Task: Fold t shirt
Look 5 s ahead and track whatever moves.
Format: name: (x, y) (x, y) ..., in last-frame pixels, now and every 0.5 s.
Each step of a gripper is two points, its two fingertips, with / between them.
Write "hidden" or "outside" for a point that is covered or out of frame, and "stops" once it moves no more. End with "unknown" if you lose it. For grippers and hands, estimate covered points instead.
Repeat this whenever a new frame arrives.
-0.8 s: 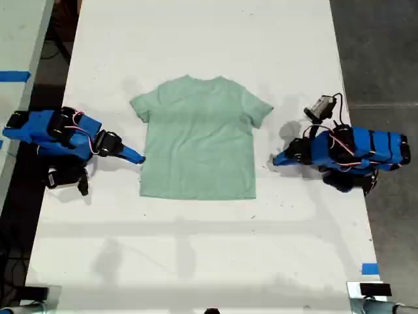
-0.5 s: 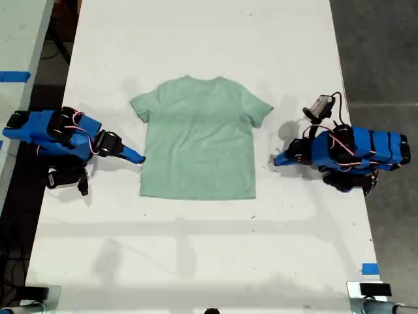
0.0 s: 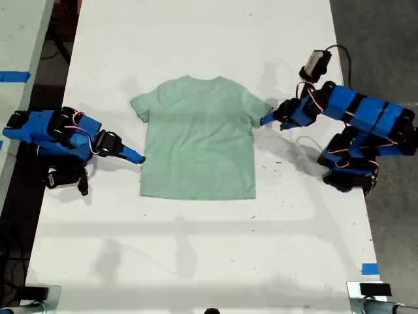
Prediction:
mint green t-shirt: (200, 136) (197, 139) (195, 141) stops
robot's left gripper: (139, 163)/(140, 163) (139, 163)/(141, 163) (139, 163)/(141, 163) (139, 163)/(141, 163) (139, 163)/(141, 163) (136, 169)/(137, 169) (145, 152)/(145, 152) stops
robot's right gripper: (279, 124)/(292, 130) (275, 104)/(285, 109) (236, 95)/(238, 96) (214, 108)/(225, 110) (266, 139)/(266, 139) (282, 158)/(282, 158) stops

